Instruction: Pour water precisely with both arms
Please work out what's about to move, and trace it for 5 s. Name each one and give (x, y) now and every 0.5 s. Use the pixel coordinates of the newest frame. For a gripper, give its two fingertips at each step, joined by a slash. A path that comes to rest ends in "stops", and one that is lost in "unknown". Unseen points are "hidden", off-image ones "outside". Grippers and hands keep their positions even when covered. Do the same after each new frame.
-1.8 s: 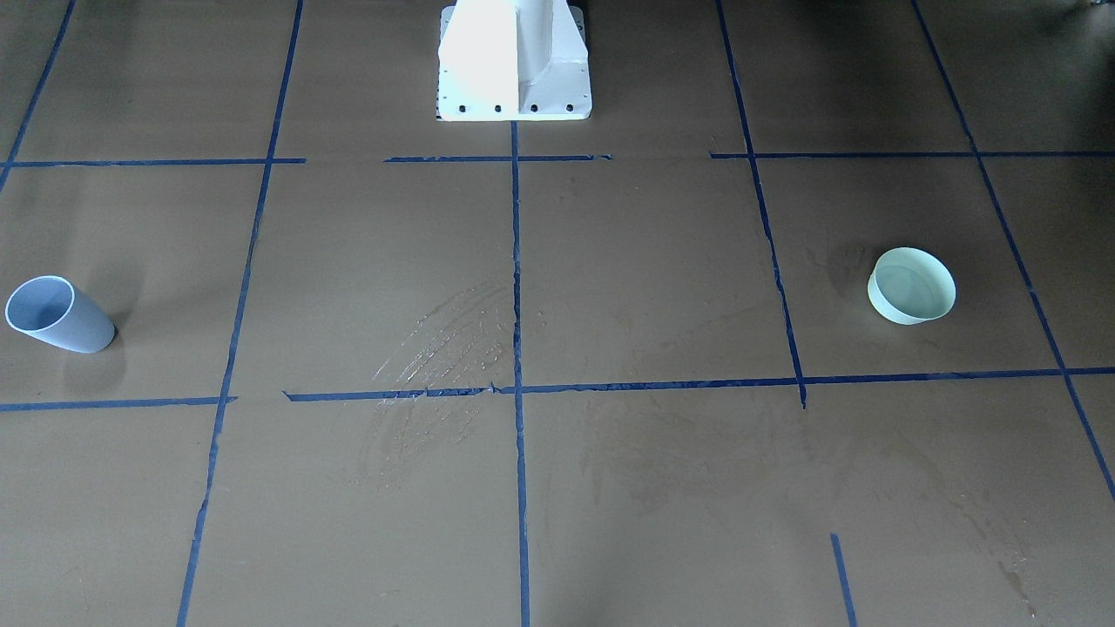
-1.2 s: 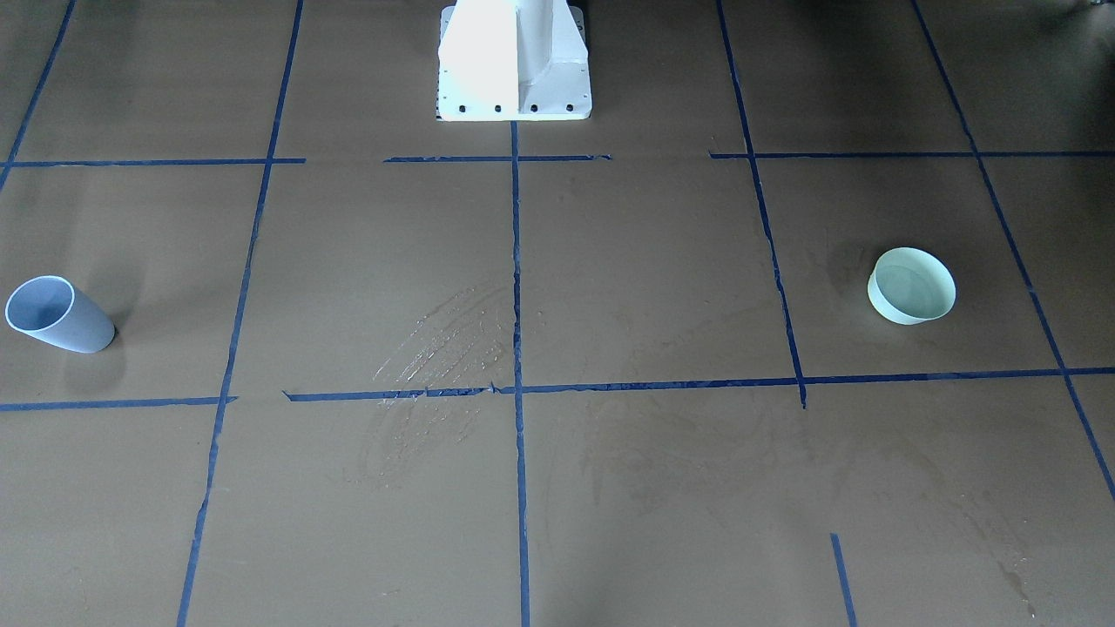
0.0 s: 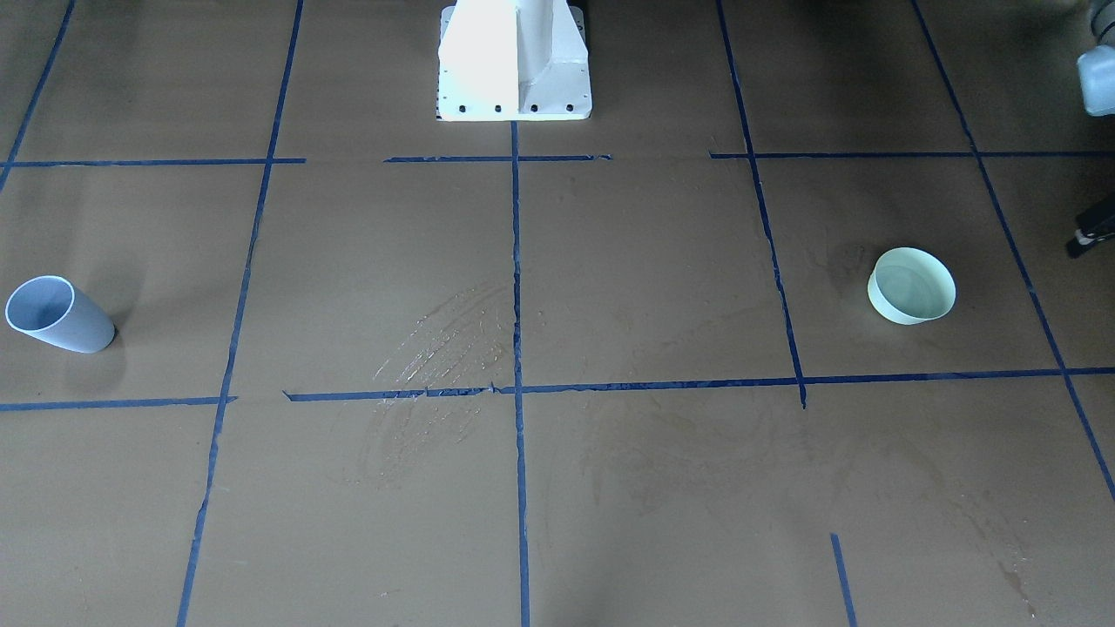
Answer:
pale green bowl: (911, 286) (909, 286) (908, 286) (906, 286) (870, 297) (833, 308) (730, 310) (588, 307) (548, 299) (515, 291) (512, 291)
robot's left gripper: outside/(1072, 253) (1014, 281)/(963, 278) (967, 286)/(921, 286) (941, 288)/(921, 288) (924, 290)/(923, 290) (891, 306)/(889, 306) (760, 326)/(758, 326) (620, 308)/(618, 308) (555, 290)/(553, 290) (551, 291)/(549, 291) (578, 288)/(540, 290)

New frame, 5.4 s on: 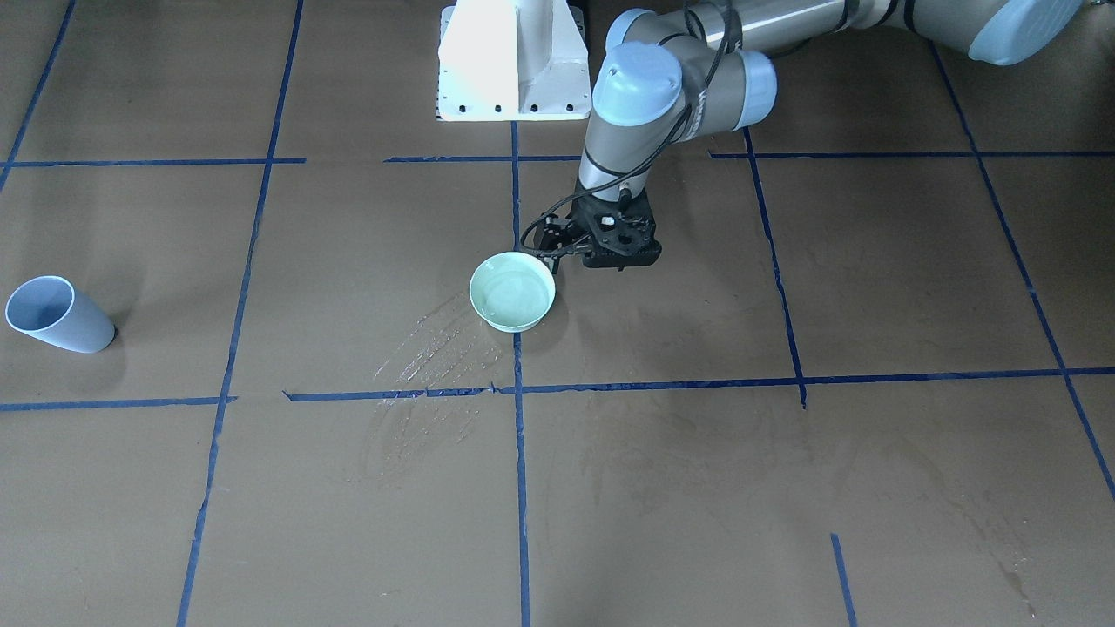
robot's left gripper: (616, 269)/(556, 272) (701, 242)/(637, 241) (717, 238)/(653, 236) stops
robot's right gripper: outside outside outside (56, 194)/outside (84, 208)/(6, 209) (112, 234)/(36, 231) (121, 254)/(48, 246) (123, 281)/(55, 272) (138, 298)/(71, 289) (120, 304)/(52, 293) (107, 314)/(39, 301)

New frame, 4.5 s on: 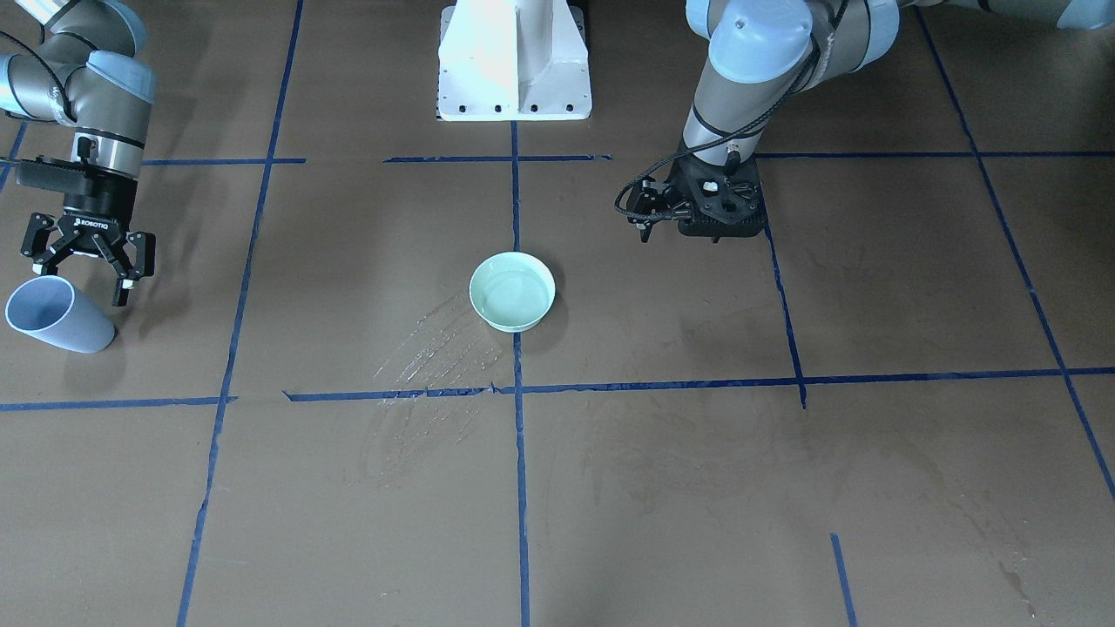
light blue cup: (61, 313) (58, 315) (56, 316) (53, 318) (51, 320) (48, 324) (58, 320) (75, 310) (144, 303) (245, 298) (340, 289)
robot's right gripper: (118, 304)/(50, 293) (107, 315)/(39, 302) (97, 322)/(29, 308) (89, 326)/(21, 310) (93, 339)/(26, 323) (89, 351)/(26, 335) (82, 353)/(27, 339) (104, 341)/(42, 330) (177, 334)/(106, 331) (265, 333)/(195, 334) (373, 315)/(312, 314)

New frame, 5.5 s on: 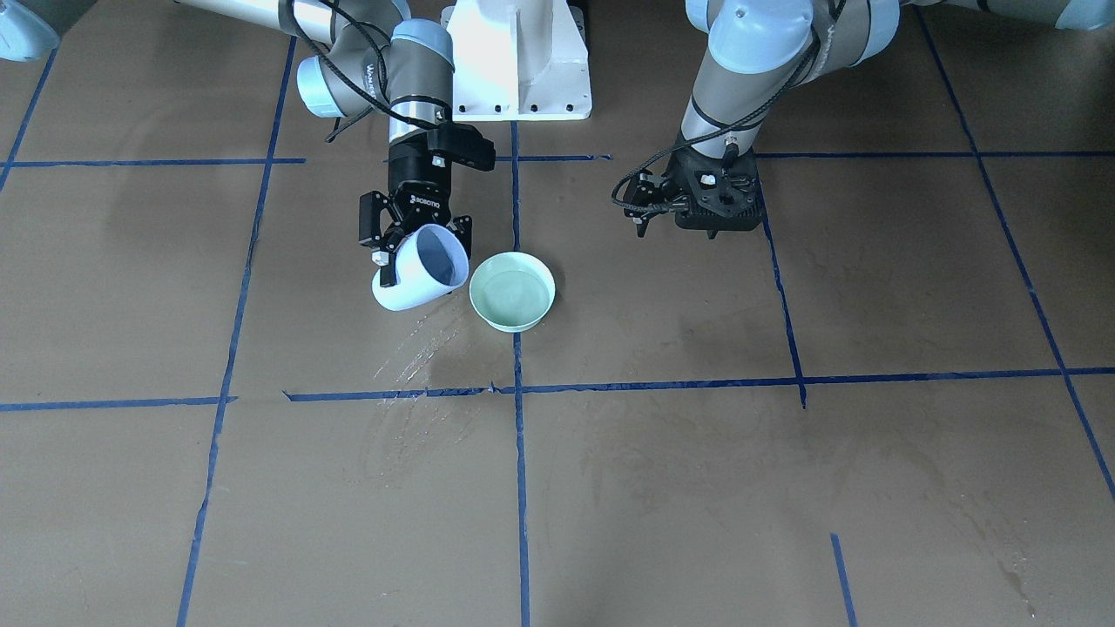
light blue cup: (420, 268) (424, 270) (427, 271) (426, 270) (425, 268) (425, 268) (425, 267) (427, 264) (432, 254) (438, 244) (409, 242)
robot's right gripper: (440, 295)/(390, 288) (442, 301)/(398, 291) (441, 298)/(406, 284) (438, 296)/(409, 281) (437, 296)/(409, 279) (437, 295)/(409, 278) (437, 295)/(410, 278) (440, 294)/(413, 277) (457, 285)/(423, 268) (482, 271)/(430, 264) (450, 265)/(387, 268)

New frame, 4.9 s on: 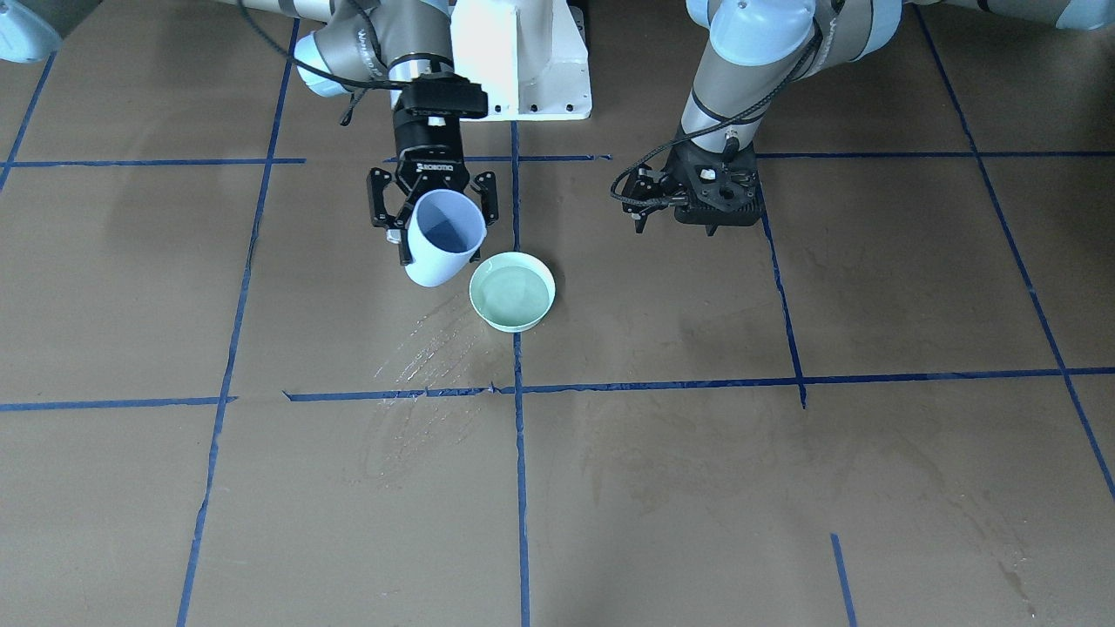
light blue cup: (443, 237) (311, 258) (180, 278) (118, 293) (71, 305) (59, 313) (53, 317) stops
robot's right gripper: (471, 263)/(411, 266) (369, 287)/(303, 289) (227, 308)/(156, 307) (137, 311)/(70, 312) (114, 328)/(52, 330) (96, 336)/(36, 337) (94, 337)/(35, 339) (96, 334)/(24, 335) (92, 334)/(20, 334) (75, 332)/(2, 331) (65, 325)/outside

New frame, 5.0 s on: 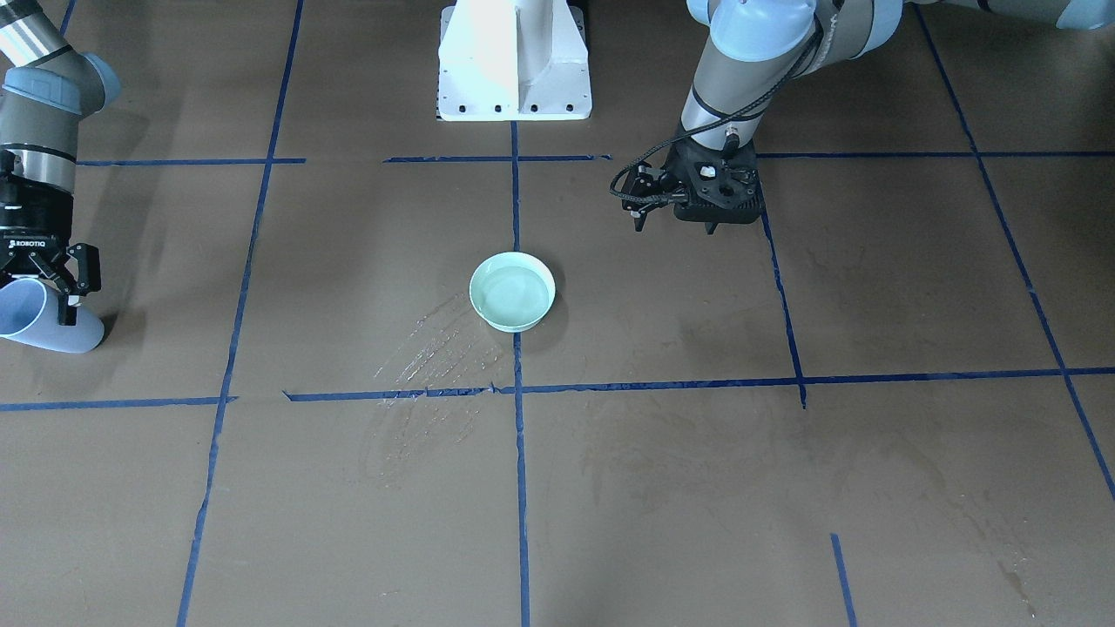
robot's right gripper: (66, 325)/outside (78, 320)/(6, 321) (85, 310)/(15, 312) (92, 300)/(23, 303) (83, 281)/(15, 287) (45, 263)/outside (21, 244)/outside outside outside outside outside

